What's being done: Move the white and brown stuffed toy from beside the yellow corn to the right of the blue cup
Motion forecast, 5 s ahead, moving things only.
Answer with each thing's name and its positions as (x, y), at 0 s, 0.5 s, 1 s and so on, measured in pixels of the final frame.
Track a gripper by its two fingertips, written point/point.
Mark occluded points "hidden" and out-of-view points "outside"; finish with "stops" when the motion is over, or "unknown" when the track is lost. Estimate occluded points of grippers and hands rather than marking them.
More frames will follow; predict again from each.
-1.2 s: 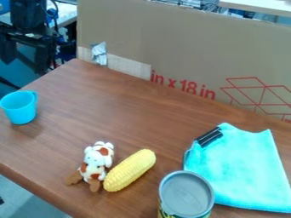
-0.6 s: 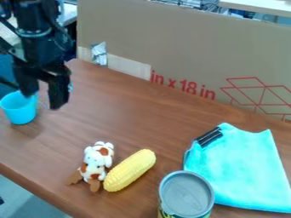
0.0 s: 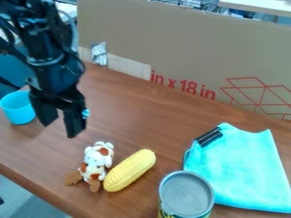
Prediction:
white and brown stuffed toy: (93, 166) (93, 165) (92, 163) (92, 161) (88, 146) (79, 111) (70, 76) (71, 94) (72, 105) stops
black robot gripper: (47, 124)/(73, 136) (68, 133)/(92, 146) (73, 142)/(96, 155) (79, 151)/(99, 163) (78, 143)/(97, 155) (68, 109)/(87, 119) (58, 74)/(77, 84) (61, 93)/(79, 102) (57, 90)/(77, 99) (46, 65)/(69, 75) (49, 76)/(68, 91)

